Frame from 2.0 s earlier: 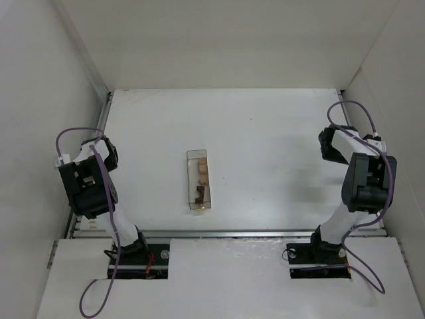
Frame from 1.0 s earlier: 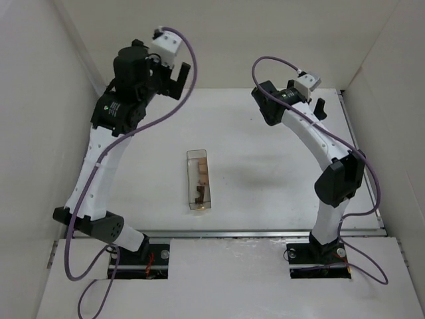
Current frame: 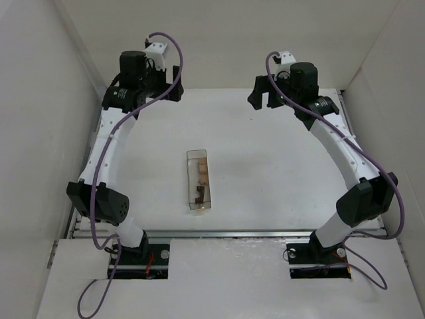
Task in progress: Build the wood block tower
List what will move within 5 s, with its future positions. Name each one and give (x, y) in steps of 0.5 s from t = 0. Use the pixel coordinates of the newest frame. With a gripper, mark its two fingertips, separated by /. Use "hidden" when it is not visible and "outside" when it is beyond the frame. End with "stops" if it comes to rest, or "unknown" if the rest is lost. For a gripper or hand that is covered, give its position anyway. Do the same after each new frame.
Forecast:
clear plastic box: (199, 180) (199, 180) (198, 180) (197, 179) (197, 179) (190, 171) (179, 156) (175, 146) (175, 154) stops
dark brown arch block: (200, 194) (200, 194) (200, 194) (200, 193) (200, 193) (191, 185) hidden hidden (171, 163) stops
light wood cube: (203, 162) (203, 162) (201, 162) (197, 160) (197, 160) (193, 157) hidden hidden hidden (177, 139) (177, 139)
light wood cube: (203, 169) (203, 169) (201, 169) (197, 167) (197, 167) (193, 164) hidden hidden (177, 146) stops
light wood cube: (204, 179) (204, 179) (203, 178) (200, 177) (200, 177) (191, 172) hidden hidden (175, 153) stops
robot's left gripper: (160, 86)/(185, 91) (183, 141)/(196, 143) (190, 159)/(195, 160) (185, 150)/(195, 153) (178, 159)/(188, 162) (183, 161)/(184, 161) (166, 128)/(167, 129) (173, 126)/(181, 136) (177, 125)/(195, 136) (164, 125)/(186, 129) (165, 140)/(186, 144)
robot's right gripper: (249, 98)/(270, 93) (252, 123)/(272, 122) (258, 123)/(279, 122) (259, 126)/(280, 125) (259, 126)/(281, 125) (260, 126)/(282, 125) (261, 126)/(283, 125) (261, 126)/(283, 125) (261, 126)/(283, 125) (258, 128)/(280, 126) (256, 128)/(278, 126)

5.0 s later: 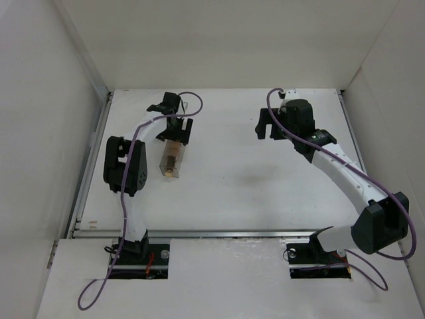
clear plastic box: (174, 154) (168, 152) (177, 146) (180, 148) (160, 150) (153, 153) stops
dark brown arch block: (171, 162) (164, 159) (175, 165) (187, 172) (187, 172) (187, 172) (187, 172) (187, 172) (187, 172) (187, 172) hidden
light wood cube: (177, 139) (172, 141) hidden (220, 145) stops
light wood cube: (175, 145) (170, 146) hidden (189, 152) (189, 152) (189, 152) (189, 152) (189, 152) hidden hidden hidden
light wood cube: (173, 153) (168, 151) hidden (190, 159) (190, 159) (190, 159) (190, 159) (190, 159) hidden hidden hidden
robot's left gripper: (166, 140)/(185, 144) (164, 138)/(177, 142) (178, 137)/(186, 145) (177, 133)/(188, 139) (157, 143)/(167, 143) (151, 149)/(161, 147) (126, 133)/(146, 134) (170, 127)/(177, 132) (185, 165)/(196, 174) (181, 177)/(186, 181) (179, 168)/(184, 172)
robot's right gripper: (256, 128)/(278, 126) (255, 129)/(277, 127) (255, 130)/(277, 128) (256, 131)/(278, 128) (246, 137)/(267, 134) (235, 141)/(256, 138) (219, 133)/(240, 129) (215, 140)/(235, 136) (236, 143)/(255, 144) (237, 143)/(257, 146) (239, 140)/(259, 142)

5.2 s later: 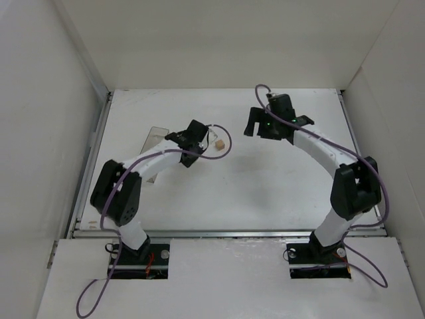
dark brown arch block: hidden (211, 120) (224, 122) (225, 123) (225, 124) (224, 125) (224, 127) (240, 126) (241, 132) stops
robot's left gripper: (181, 156)/(186, 161) (203, 116)/(205, 121) (215, 116)/(217, 120) (216, 117)/(217, 121) (216, 119)/(218, 123) (215, 121)/(217, 125) (210, 116)/(218, 132) (198, 119)/(211, 141) (214, 127)/(225, 148) (228, 130)/(234, 146) (230, 136)/(232, 142)
robot's right gripper: (246, 133)/(265, 135) (251, 118)/(268, 117) (244, 122)/(253, 119) (232, 123)/(239, 119) (227, 124)/(234, 121) (225, 122)/(227, 123) (226, 124)/(228, 125) (242, 121)/(245, 122) (241, 129)/(244, 129) (239, 132)/(242, 132) (238, 131)/(241, 130)

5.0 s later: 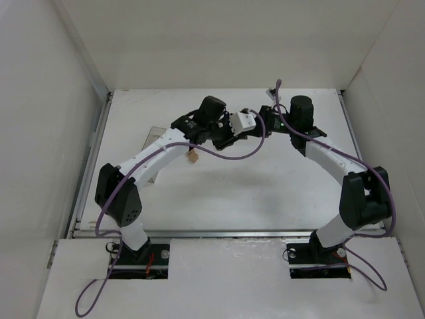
dark brown arch block: (240, 135) hidden hidden hidden (228, 163) stops
robot's left gripper: (230, 136)/(232, 143) (222, 152)/(224, 158) (220, 161)/(222, 167) (219, 166)/(220, 172) (219, 163)/(221, 170) (216, 160)/(219, 173) (194, 143)/(201, 153) (173, 144)/(184, 149) (173, 143)/(184, 148) (179, 139)/(189, 143) (188, 140)/(197, 145)
robot's right gripper: (238, 131)/(241, 130) (244, 129)/(255, 132) (261, 130)/(277, 137) (262, 130)/(277, 137) (262, 130)/(277, 137) (262, 130)/(277, 137) (254, 149)/(273, 153) (233, 170)/(253, 169) (236, 168)/(257, 167) (232, 165)/(252, 161) (230, 161)/(250, 157)

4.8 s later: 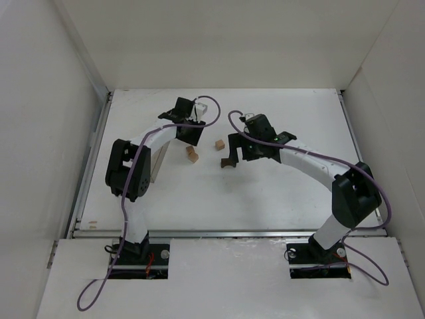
light wood cube: (190, 150) (190, 150) (190, 154) hidden hidden hidden (197, 139) hidden (228, 160) stops
robot's left gripper: (187, 139)/(197, 143) (184, 143)/(192, 148) (184, 147)/(192, 153) (184, 152)/(190, 159) (184, 153)/(190, 159) (188, 153)/(192, 157) (193, 136)/(196, 141) (233, 148)/(235, 154) (224, 160)/(226, 165) (226, 157)/(228, 162) (226, 156)/(228, 161)
robot's right gripper: (230, 159)/(249, 155) (231, 162)/(251, 158) (231, 162)/(251, 158) (231, 162)/(251, 158) (231, 162)/(251, 158) (231, 163)/(250, 158) (248, 150)/(269, 149) (270, 145)/(291, 146) stops

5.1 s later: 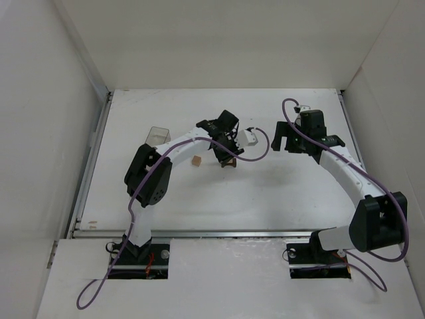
light wood cube: (197, 161) (197, 161) (197, 161) (197, 161) hidden (197, 161) (204, 160) (224, 153) (230, 154) stops
robot's left gripper: (226, 156)/(228, 161) (227, 157)/(229, 163) (227, 156)/(229, 163) (220, 153)/(225, 168) (196, 154)/(197, 169) (196, 159)/(196, 165) (199, 152)/(200, 158) (227, 141)/(228, 147) (227, 151)/(229, 157) stops

